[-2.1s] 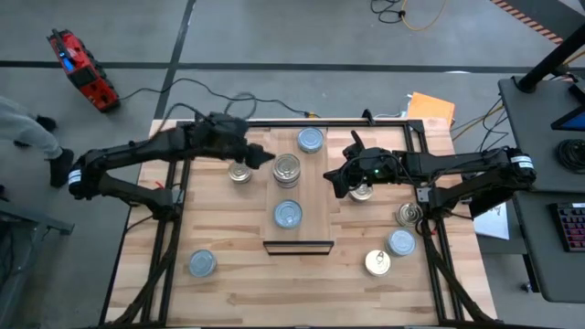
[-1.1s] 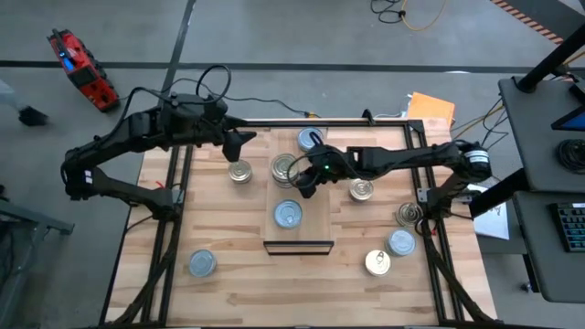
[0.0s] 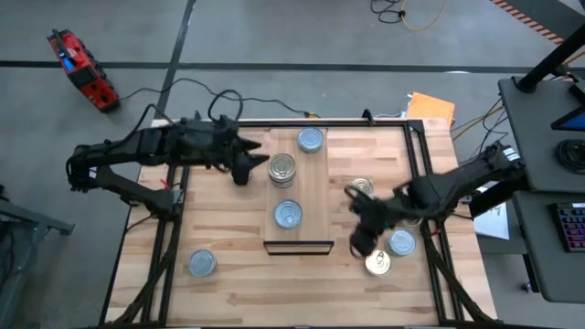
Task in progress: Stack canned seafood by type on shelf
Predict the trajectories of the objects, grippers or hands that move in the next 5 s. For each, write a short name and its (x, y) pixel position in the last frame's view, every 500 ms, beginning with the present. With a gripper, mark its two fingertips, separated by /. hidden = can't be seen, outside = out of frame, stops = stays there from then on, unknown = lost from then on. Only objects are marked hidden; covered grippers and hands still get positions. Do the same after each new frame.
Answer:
gold pull-tab can with blue label: (378, 263) (377, 263) (377, 262) (377, 262) (365, 268) (356, 271) (351, 272) (351, 272) (355, 272) (358, 269) (362, 266)
robot's left gripper: (262, 147)/(269, 157) (267, 182)/(274, 194) (278, 222)/(285, 235) (287, 253)/(292, 271) (285, 256)/(291, 274) (290, 271)/(295, 288) (291, 294)/(291, 295) (296, 297)/(296, 297) stops
robot's right gripper: (352, 238)/(352, 238) (384, 270)/(384, 269) (382, 265)/(383, 265) (375, 261)/(375, 261) (367, 275)/(367, 275) (351, 277)/(351, 277) (363, 268)/(364, 268) (366, 273)/(366, 273) (369, 273)/(369, 273) (369, 270)/(369, 270) (374, 261)/(374, 261)

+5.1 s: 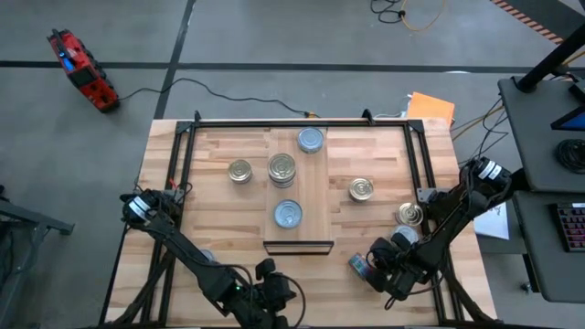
gold pull-tab can with blue label: (362, 266) (361, 264) (360, 262) (358, 261) (359, 259) (371, 249) (342, 186) (320, 165) (315, 168) (312, 170) (312, 172)
robot's left gripper: (296, 296)/(296, 296) (296, 293)/(296, 293) (297, 292)/(297, 292) (297, 291)/(297, 291) (298, 288)/(298, 288) (289, 281)/(289, 281) (273, 236)/(273, 236) (257, 193)/(257, 193) (257, 170)/(257, 170) (255, 159)/(255, 159) (255, 158)/(255, 158)
robot's right gripper: (373, 262)/(373, 261) (372, 265)/(373, 265) (365, 276)/(370, 265) (358, 275)/(368, 258) (361, 270)/(366, 261) (375, 261)/(380, 251) (351, 195)/(353, 183) (330, 174)/(329, 163) (323, 178)/(322, 167) (321, 181)/(320, 168) (319, 187)/(319, 168)

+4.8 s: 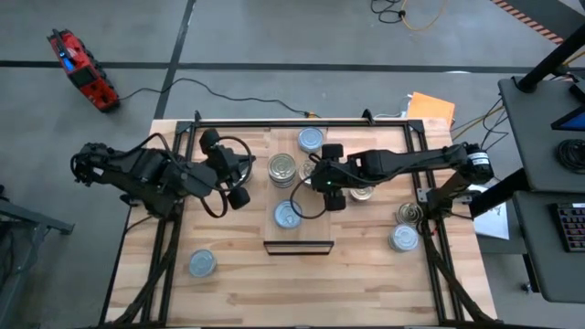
robot's left gripper: (255, 158)/(255, 158) (257, 160)/(257, 160) (258, 162)/(258, 162) (269, 175)/(269, 175) (270, 175)/(270, 175) (270, 174)/(270, 174) (271, 174)/(271, 174) (271, 174)/(271, 174) (284, 181)/(284, 181) stops
robot's right gripper: (320, 186)/(319, 168) (319, 182)/(321, 163) (337, 176)/(343, 165) (367, 217)/(370, 214) (395, 234)/(395, 233) (396, 244)/(396, 244) (393, 244)/(393, 244) (398, 238)/(398, 238) (386, 247)/(386, 247) stops

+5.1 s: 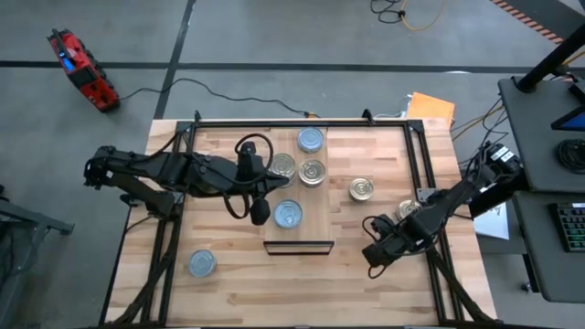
robot's right gripper: (381, 251)/(382, 251) (379, 256)/(379, 256) (376, 257)/(376, 257) (386, 246)/(386, 245) (384, 247)/(385, 247) (382, 248)/(382, 248) (381, 249)/(381, 249) (380, 252)/(380, 252) (380, 252)/(380, 252) (381, 244)/(381, 244) (389, 238)/(392, 232)

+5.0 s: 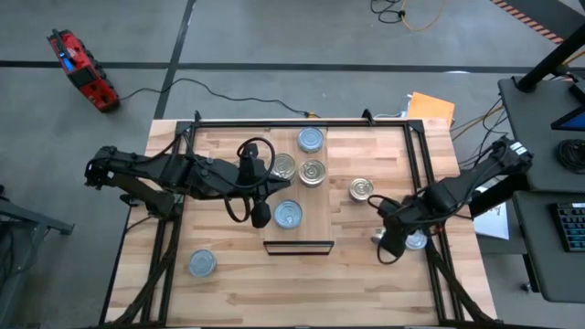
blue-grey lidded can: (385, 238) (386, 236) (378, 232) (371, 227) (336, 163) (307, 121) (305, 120) (313, 127) (317, 128) stops
robot's left gripper: (290, 182)/(290, 182) (290, 182)/(290, 182) (290, 182)/(290, 182) (288, 179)/(288, 179) (271, 154)/(271, 154) (261, 149)/(261, 149) (251, 144)/(251, 144) (248, 140)/(248, 140) (247, 135)/(247, 135) stops
robot's right gripper: (389, 239)/(392, 232) (385, 248)/(392, 234) (385, 247)/(390, 238) (380, 241)/(383, 235) (336, 169)/(339, 167) (309, 114)/(310, 117) (306, 117)/(307, 120) (319, 128)/(320, 132) (319, 128)/(321, 132) (319, 132)/(322, 136) (319, 132)/(323, 138)

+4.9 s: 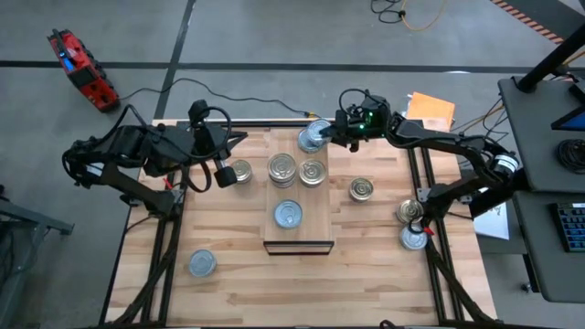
robot's left gripper: (247, 134)/(247, 134) (247, 132)/(247, 132) (247, 131)/(247, 131) (247, 128)/(247, 128) (248, 127)/(248, 127) (248, 127)/(248, 127) (248, 127)/(248, 127) (248, 127)/(248, 127) (256, 133)/(256, 133) (264, 147)/(264, 147) (265, 155)/(265, 155)
robot's right gripper: (319, 132)/(323, 138) (318, 128)/(322, 134) (316, 132)/(321, 137) (314, 131)/(320, 135) (312, 134)/(318, 138) (315, 135)/(322, 137) (314, 137)/(322, 139) (322, 141)/(330, 141) (341, 157)/(349, 154) (351, 178)/(359, 173) (365, 196)/(371, 192)

